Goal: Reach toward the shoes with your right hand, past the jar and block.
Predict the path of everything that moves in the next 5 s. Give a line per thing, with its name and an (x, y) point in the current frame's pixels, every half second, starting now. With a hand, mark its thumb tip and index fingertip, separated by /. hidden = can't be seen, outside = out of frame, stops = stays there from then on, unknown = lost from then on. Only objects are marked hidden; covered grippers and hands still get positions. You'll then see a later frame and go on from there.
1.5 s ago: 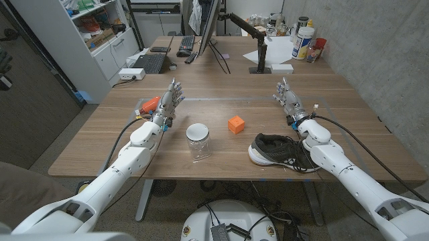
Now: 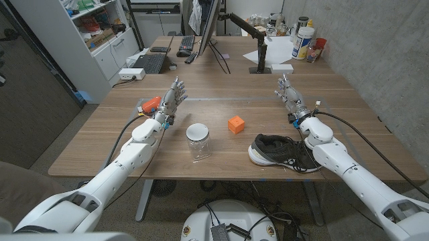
right robot hand: (284, 74)/(279, 80) (283, 73)/(279, 77) (282, 74)/(281, 76) (281, 74)/(282, 74) (280, 75)/(284, 73) (280, 76)/(284, 72) (280, 77)/(285, 73) (278, 80)/(284, 75) (276, 84)/(284, 77) (275, 87)/(284, 78) (274, 91)/(282, 80)

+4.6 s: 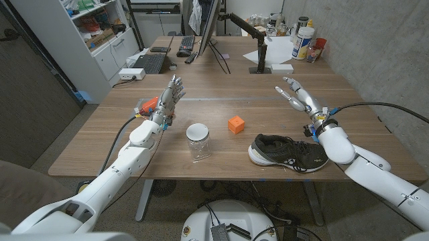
right robot hand: (275, 87)/(284, 78) (274, 92)/(282, 80) (272, 97)/(282, 84) (270, 102)/(281, 87) (270, 107)/(280, 91) (270, 111)/(280, 95) (269, 116)/(279, 99) (268, 119)/(278, 102) (267, 122)/(277, 105) (266, 125)/(276, 108) (266, 128)/(276, 111)

